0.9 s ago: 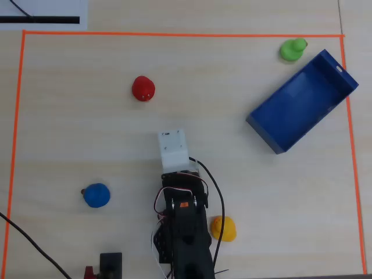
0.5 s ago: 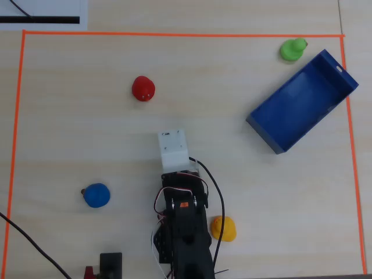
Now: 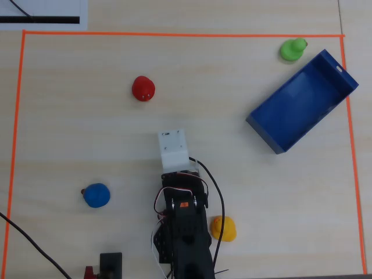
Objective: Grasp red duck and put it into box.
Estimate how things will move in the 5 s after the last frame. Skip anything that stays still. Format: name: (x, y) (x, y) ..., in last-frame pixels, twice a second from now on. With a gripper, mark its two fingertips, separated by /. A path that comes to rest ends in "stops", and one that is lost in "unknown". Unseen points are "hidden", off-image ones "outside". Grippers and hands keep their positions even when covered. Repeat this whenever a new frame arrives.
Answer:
red duck: (144, 88) (144, 88) (144, 88) (144, 88) (144, 88) (144, 88) (144, 88) (144, 88) (144, 88) (156, 87) (209, 90)
gripper: (179, 173)/(179, 173) (179, 173)/(179, 173) (179, 173)/(179, 173) (179, 173)/(179, 173) (176, 148)/(173, 148) (145, 104)/(122, 110) (147, 80)/(124, 82) (159, 73)/(136, 74) (155, 88)/(133, 90) (157, 85)/(150, 86) (181, 75)/(177, 74)

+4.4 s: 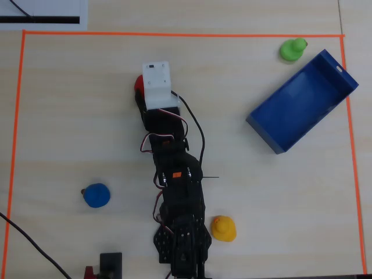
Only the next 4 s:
red duck: (146, 87) (199, 89) (252, 92) (305, 95) hidden hidden (290, 102) stops
gripper: (156, 87)/(143, 88) (169, 80)/(165, 80) (279, 71)/(276, 68) (308, 97)/(305, 94) (302, 102)/(298, 98) (313, 95)/(308, 87) (199, 99)/(199, 99) (177, 169)/(177, 169) (181, 174)/(181, 174)

